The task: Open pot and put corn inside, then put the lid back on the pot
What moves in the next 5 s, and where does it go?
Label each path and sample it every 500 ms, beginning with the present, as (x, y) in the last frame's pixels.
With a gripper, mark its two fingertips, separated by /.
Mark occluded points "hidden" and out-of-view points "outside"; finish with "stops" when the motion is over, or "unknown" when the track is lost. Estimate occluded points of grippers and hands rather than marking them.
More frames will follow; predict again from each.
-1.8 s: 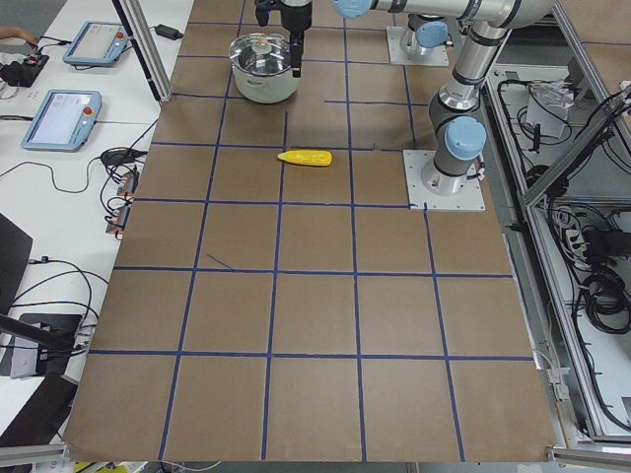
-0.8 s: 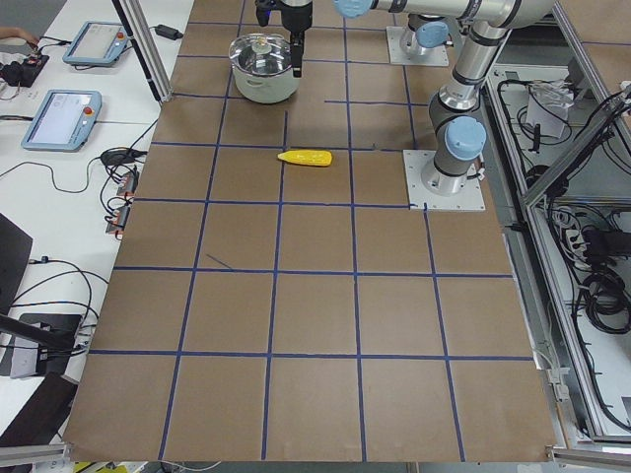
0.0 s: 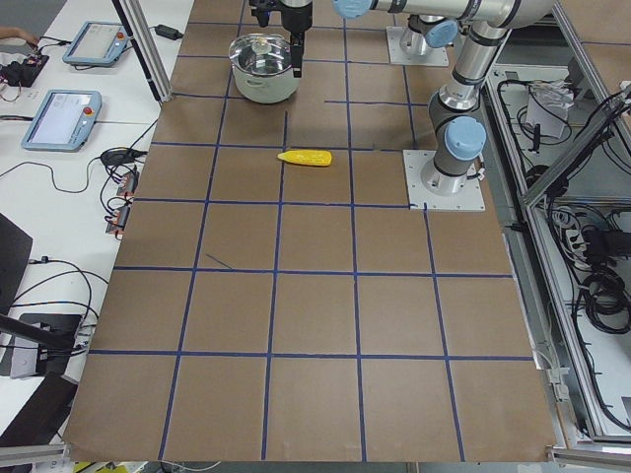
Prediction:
glass pot lid: (261, 52) (261, 52) (261, 52) (261, 52) (261, 52) (261, 52) (261, 52) (262, 51) (262, 37) (261, 13) hidden
robot's left gripper: (298, 78)/(299, 58) (298, 78)/(299, 58) (298, 78)/(299, 58) (298, 78)/(299, 58) (298, 78)/(299, 58) (298, 78)/(299, 58) (298, 78)/(299, 58) (298, 78)/(299, 58) (298, 78)/(299, 58) (299, 80)/(301, 60) (308, 108)/(310, 87)
robot's right gripper: (255, 18)/(257, 5) (248, 42)/(251, 28) (250, 47)/(253, 32) (253, 49)/(256, 34) (254, 51)/(258, 36) (256, 52)/(259, 37) (257, 52)/(260, 38) (261, 52)/(263, 43) (261, 43)/(262, 35) (259, 14)/(261, 6) outside

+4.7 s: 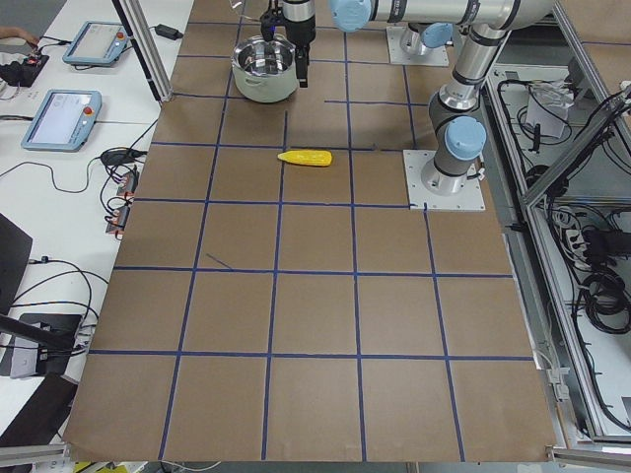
yellow corn cob: (307, 158) (307, 158) (307, 158) (307, 158) (307, 158) (299, 139) (287, 108) (274, 77) (265, 59) (259, 54) (261, 61)
robot's left gripper: (304, 88)/(305, 68) (308, 120)/(309, 100) (310, 155)/(311, 134) (310, 164)/(310, 145) (305, 169)/(306, 151) (305, 164)/(306, 156) (292, 140)/(293, 135) (272, 87)/(273, 81) (259, 62)/(260, 57) stops

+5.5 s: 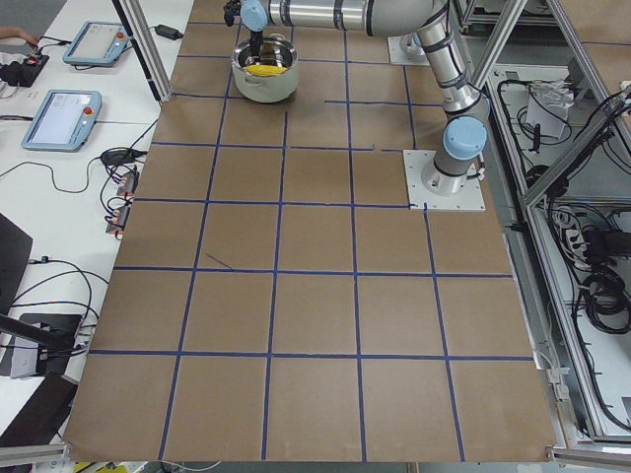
robot's left gripper: (258, 62)/(260, 45) (255, 65)/(256, 47) (275, 83)/(276, 63) (292, 82)/(294, 63) stops
robot's right gripper: outside outside (288, 1)/outside (271, 22)/(270, 14) (262, 41)/(260, 33) (261, 46)/(259, 38) (262, 46)/(260, 39) (262, 49)/(260, 41) (260, 50)/(258, 36) (256, 33)/(253, 19) outside

